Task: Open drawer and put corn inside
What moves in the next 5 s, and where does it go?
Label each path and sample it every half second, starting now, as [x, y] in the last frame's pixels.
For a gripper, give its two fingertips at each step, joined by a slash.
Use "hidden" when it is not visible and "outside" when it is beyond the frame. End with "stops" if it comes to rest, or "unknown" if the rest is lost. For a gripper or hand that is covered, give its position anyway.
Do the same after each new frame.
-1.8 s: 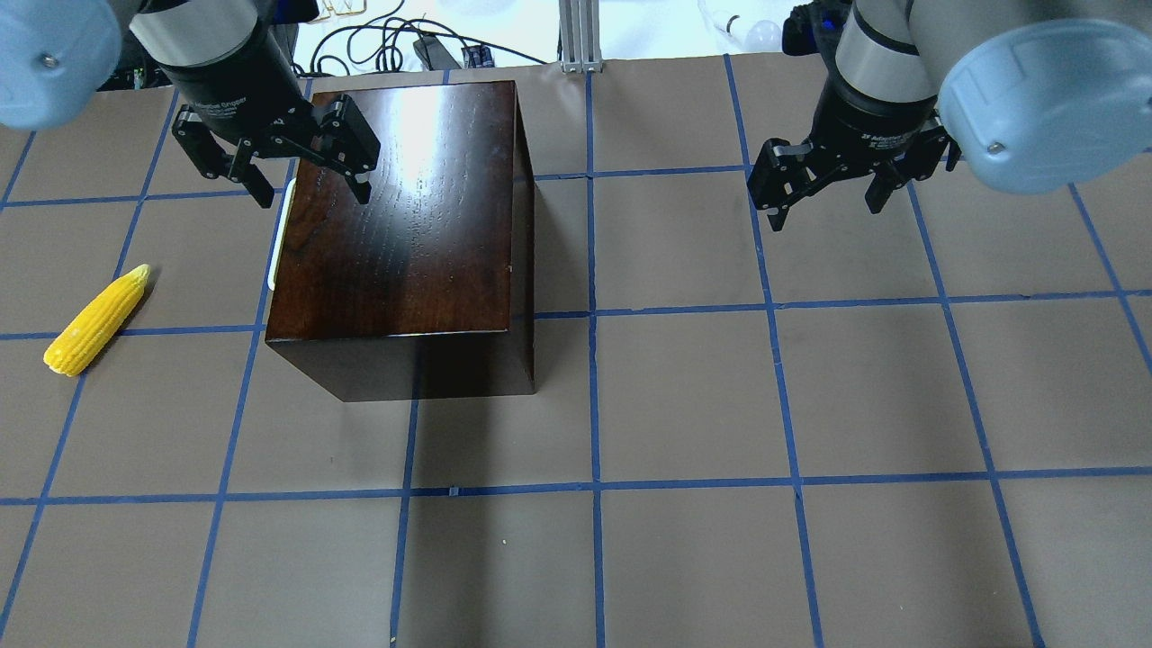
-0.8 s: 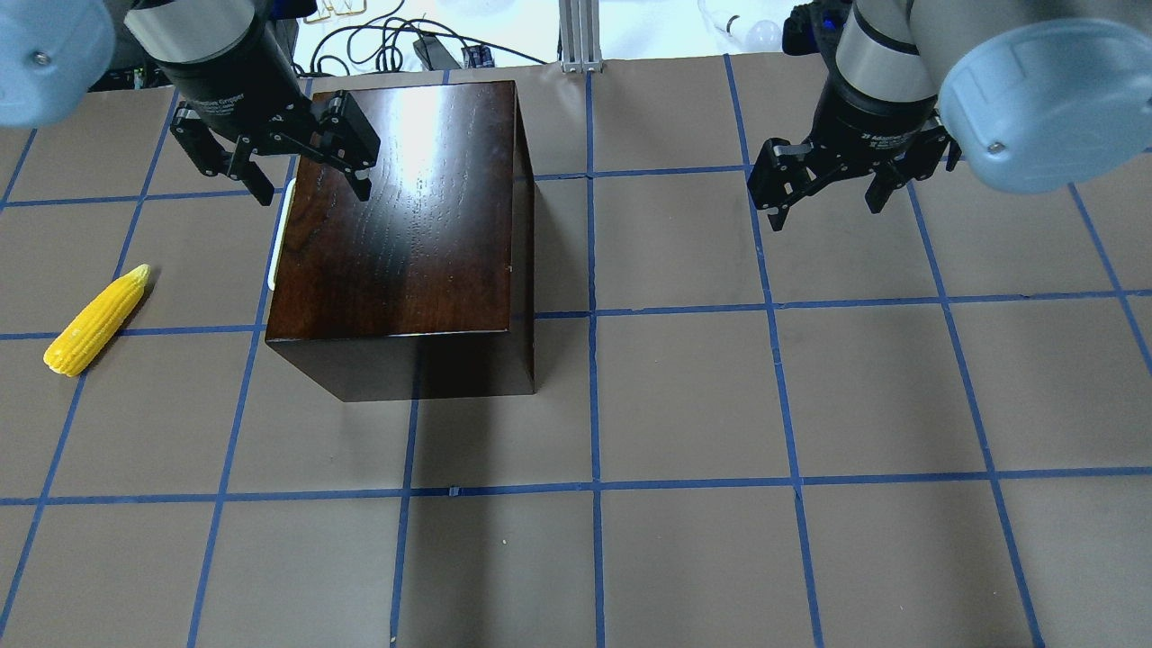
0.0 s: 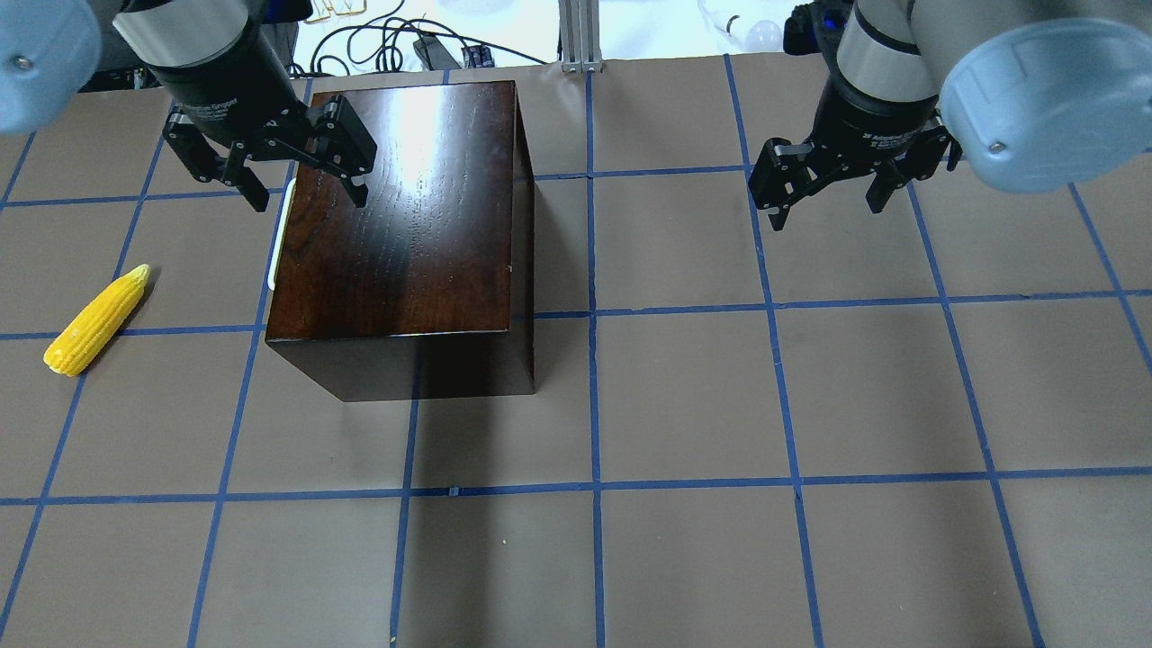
robot's left gripper: [271, 205]/[361, 201] [270, 211]/[361, 206] [269, 211]/[359, 207] [241, 198]/[331, 190] [138, 181]/[226, 167] [104, 194]/[181, 181] [147, 202]/[208, 195] [200, 217]/[251, 206] [227, 225]/[273, 214] [240, 231]/[283, 220] [248, 233]/[290, 221]

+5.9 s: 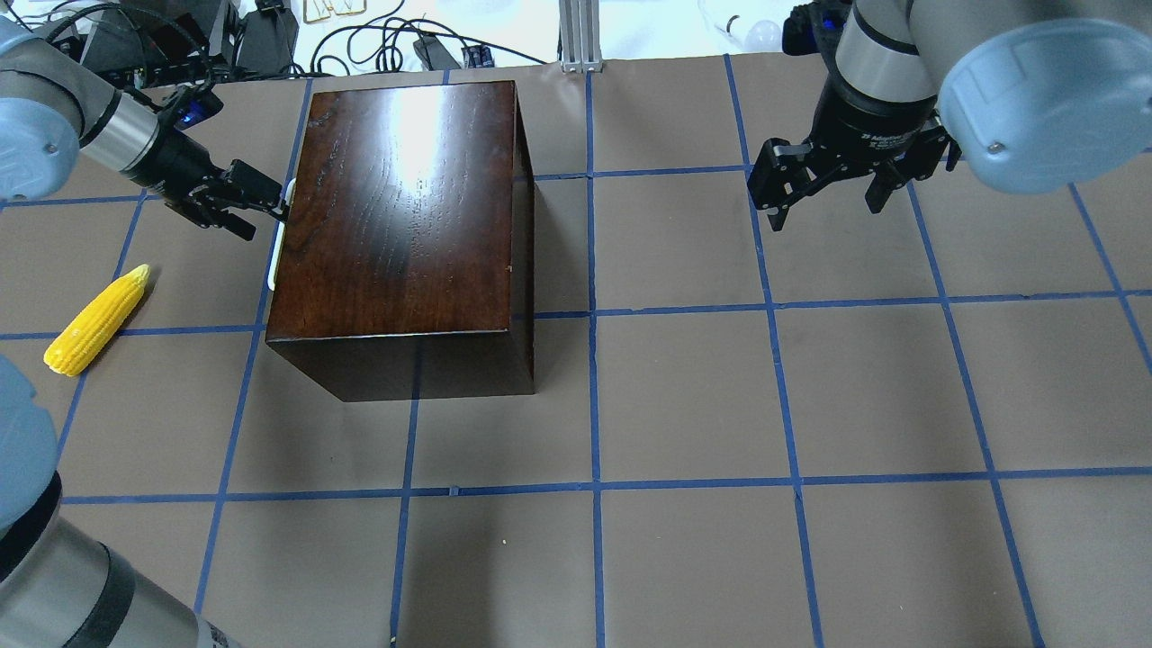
wooden drawer with white handle: [389, 232] [385, 232] [378, 232] [368, 232] [361, 234] [350, 234] [337, 234] [325, 235] [313, 236] [302, 236] [290, 239]
robot's left gripper: [256, 234]/[297, 222] [248, 230]/[290, 219] [239, 230]/[282, 223] [227, 225]/[272, 221] [222, 221]/[267, 220] [214, 219]/[259, 221] [196, 222]/[241, 223] [185, 223]/[230, 225] [174, 222]/[219, 224] [160, 218]/[205, 220] [146, 219]/[191, 222]

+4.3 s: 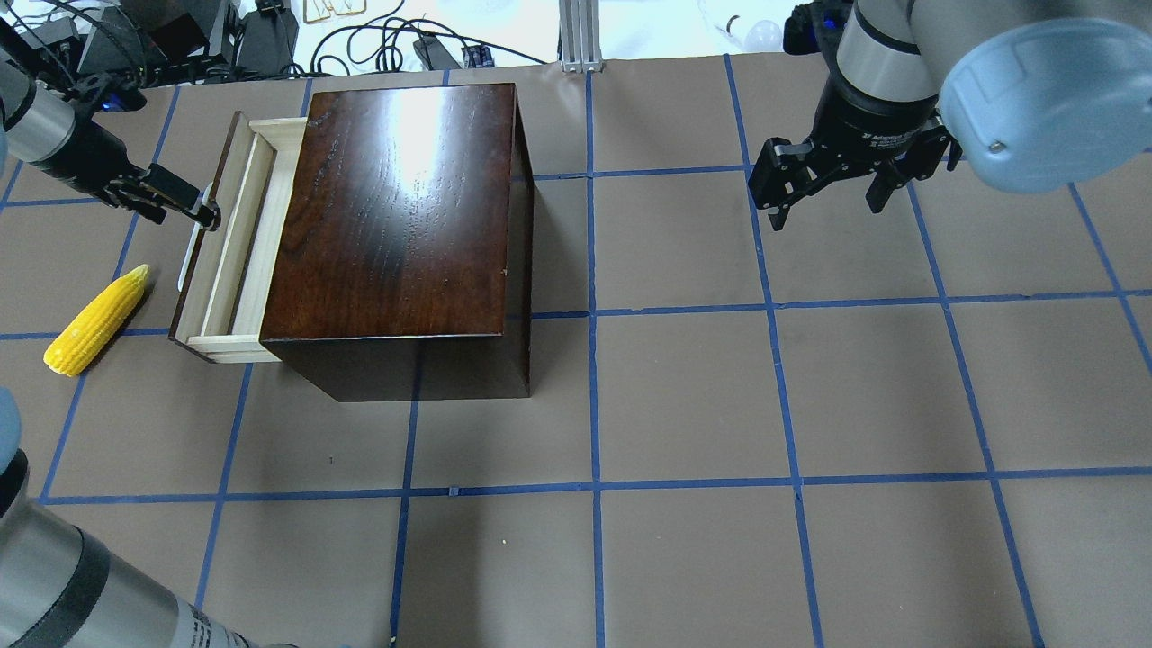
yellow corn cob: [95, 322] [95, 322] [95, 322] [95, 322] [95, 322] [95, 322] [95, 322] [95, 322] [95, 322] [88, 321] [67, 273]
wooden drawer with white handle: [306, 236] [293, 238] [283, 241] stops
robot's left gripper: [165, 219]/[210, 220] [151, 218]/[195, 220] [137, 221]/[181, 224] [104, 215]/[151, 216] [31, 228]/[78, 236] [32, 254]/[67, 273] [53, 280]/[80, 302] [77, 295]/[100, 317] [91, 305]/[112, 326] [94, 318]/[105, 328] [65, 290]/[81, 297]

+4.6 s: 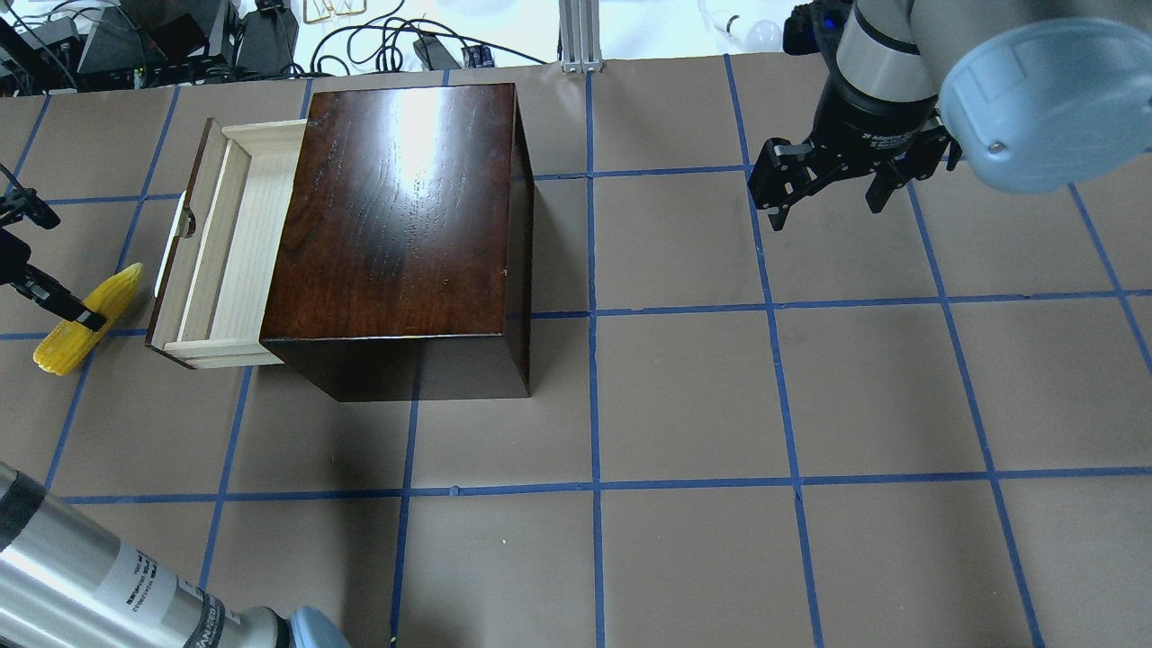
yellow corn cob: [86, 320] [60, 256] [36, 192] [113, 156] [185, 172] [220, 193] [247, 211] [247, 214] [252, 223] stops
robot's left gripper: [90, 316]/[101, 325] [53, 274]/[71, 280] [36, 190]/[52, 192] [123, 149]/[142, 150] [186, 173]/[204, 172] [234, 198]/[251, 196] [249, 214]/[266, 212] [247, 216]/[267, 214] [217, 207]/[275, 201] [203, 197]/[267, 188] [192, 157]/[262, 143]

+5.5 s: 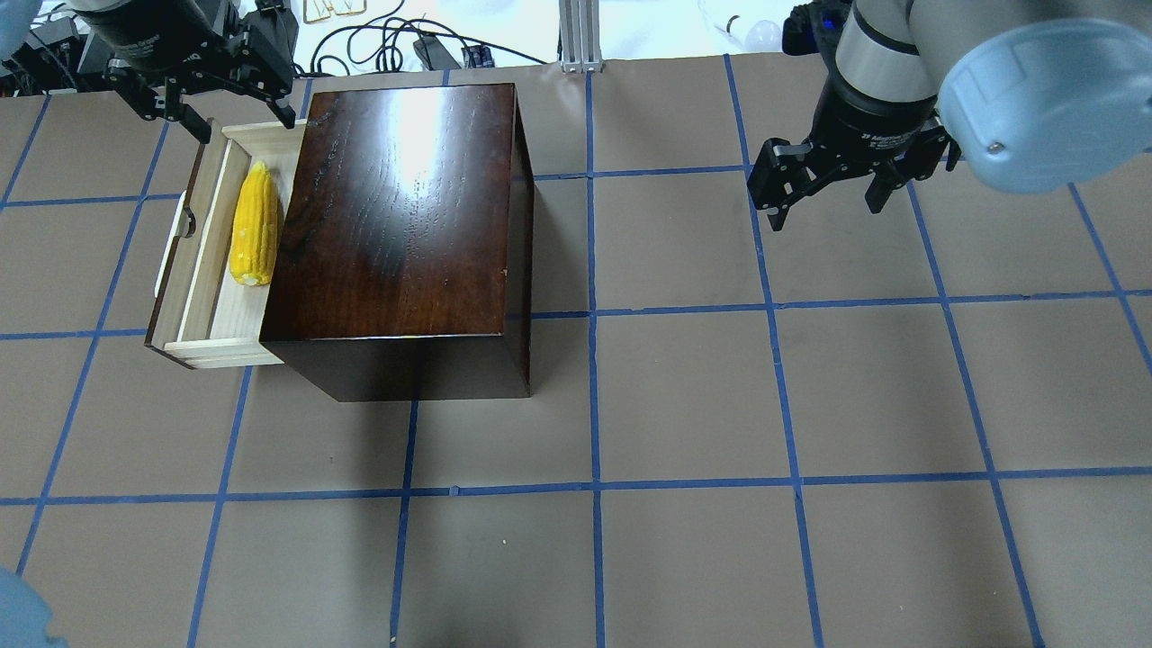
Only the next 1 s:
robot's left gripper: [212, 138]/[290, 124] [248, 162]/[332, 156] [283, 194]/[369, 192]

